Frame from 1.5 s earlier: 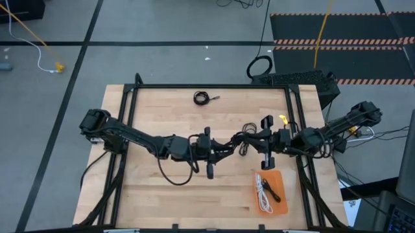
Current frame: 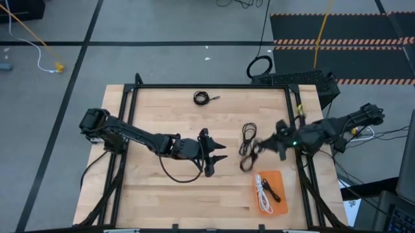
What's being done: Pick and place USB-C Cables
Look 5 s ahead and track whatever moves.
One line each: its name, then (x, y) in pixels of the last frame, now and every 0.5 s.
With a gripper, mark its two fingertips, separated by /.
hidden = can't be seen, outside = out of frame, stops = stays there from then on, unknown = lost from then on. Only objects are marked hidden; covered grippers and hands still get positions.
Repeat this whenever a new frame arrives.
black looped USB-C cable: (250, 157) (256, 168) (262, 180) (268, 191) stops
robot's left gripper: (226, 147)/(228, 155) (226, 142)/(228, 152) (225, 142)/(227, 152) (225, 142)/(227, 152) (217, 124)/(221, 132) (198, 107)/(203, 112) (196, 100)/(201, 104) (198, 97)/(203, 102) (194, 100)/(198, 106) (197, 99)/(198, 106) (198, 104)/(198, 108)
robot's right gripper: (257, 146)/(257, 145) (261, 179)/(262, 178) (269, 181)/(269, 181) (268, 178)/(270, 176) (263, 177)/(264, 174) (254, 160)/(255, 156) (249, 143)/(250, 139) (248, 138)/(249, 134) (248, 133)/(249, 130) (248, 129)/(249, 126) (248, 128)/(249, 125)

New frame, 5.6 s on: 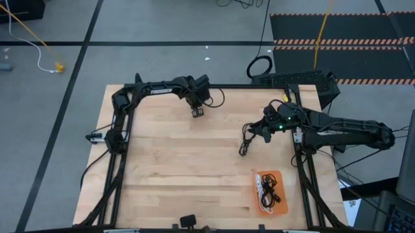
black round coiled USB-C cable: (206, 98) (223, 108) (232, 112) (241, 116) (250, 120) (248, 121) (247, 121) (245, 122) (251, 132) (261, 158) (270, 184)
robot's left gripper: (197, 104)/(198, 105) (222, 116)/(222, 117) (244, 129)/(244, 130) (252, 134)/(252, 135) (253, 130)/(253, 131) (254, 131)/(254, 132) (253, 130)/(254, 134) (239, 124)/(240, 133) (229, 125)/(230, 134) (226, 125)/(228, 134) (225, 123)/(227, 132)
robot's right gripper: (248, 129)/(250, 126) (245, 134)/(245, 130) (258, 131)/(254, 126) (257, 130)/(253, 123) (256, 132)/(251, 125) (252, 130)/(251, 128) (251, 129)/(251, 128) (246, 127)/(246, 127) (251, 136)/(251, 136) (260, 162)/(260, 162) (270, 187)/(270, 187)

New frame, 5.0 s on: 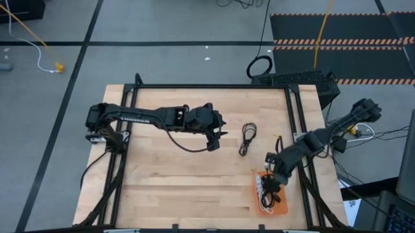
black round coiled USB-C cable: (270, 184) (269, 194) (268, 205) stops
black long bundled USB-C cable: (248, 138) (248, 138) (248, 138) (248, 138) (248, 138) (248, 137) (249, 136) (252, 137) (243, 130) (237, 123) (243, 134)
robot's left gripper: (225, 123)/(227, 132) (225, 123)/(227, 132) (233, 130)/(236, 138) (238, 135)/(241, 141) (240, 138)/(244, 144) (240, 140)/(244, 145) (242, 142)/(245, 145) (245, 144)/(245, 144) (236, 136)/(236, 136) (230, 131)/(230, 131) (239, 145)/(240, 145)
robot's right gripper: (270, 187)/(270, 187) (267, 197)/(269, 194) (259, 184)/(258, 181) (253, 163)/(254, 159) (254, 155)/(255, 151) (254, 154)/(255, 150) (254, 154)/(255, 150) (254, 154)/(255, 150) (257, 153)/(256, 148) (254, 136)/(254, 132) (252, 134)/(250, 128)

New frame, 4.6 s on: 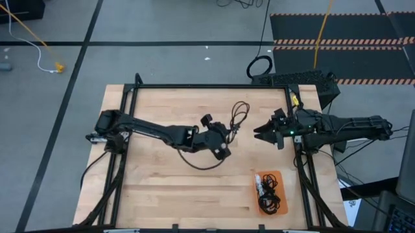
black long bundled USB-C cable: (237, 122) (245, 137) (246, 140) (249, 145) (258, 171) (266, 187) stops
robot's left gripper: (230, 130)/(230, 130) (240, 146)/(240, 146) (240, 147)/(240, 148) (228, 136)/(230, 141) (204, 125)/(207, 130) (186, 117)/(190, 123) (185, 120)/(189, 126) (171, 110)/(175, 116) (160, 105)/(164, 111) (153, 99)/(156, 104) (131, 89)/(135, 94)
robot's right gripper: (254, 136)/(253, 131) (252, 133)/(250, 127) (249, 134)/(249, 134) (252, 141)/(252, 141) (258, 170)/(258, 170) (272, 195)/(272, 195) (271, 188)/(271, 187) (268, 187)/(270, 181) (268, 190)/(269, 184) (285, 202)/(286, 195) (276, 189)/(270, 181)

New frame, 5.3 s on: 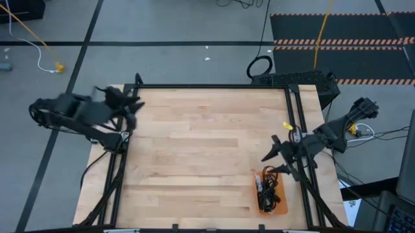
robot's left gripper: (142, 97)/(146, 102) (160, 114)/(164, 118) (169, 124)/(172, 128) (169, 127)/(171, 131) stops
robot's right gripper: (267, 172)/(262, 162) (261, 158)/(258, 148) (253, 151)/(252, 142) (257, 148)/(255, 139) stops

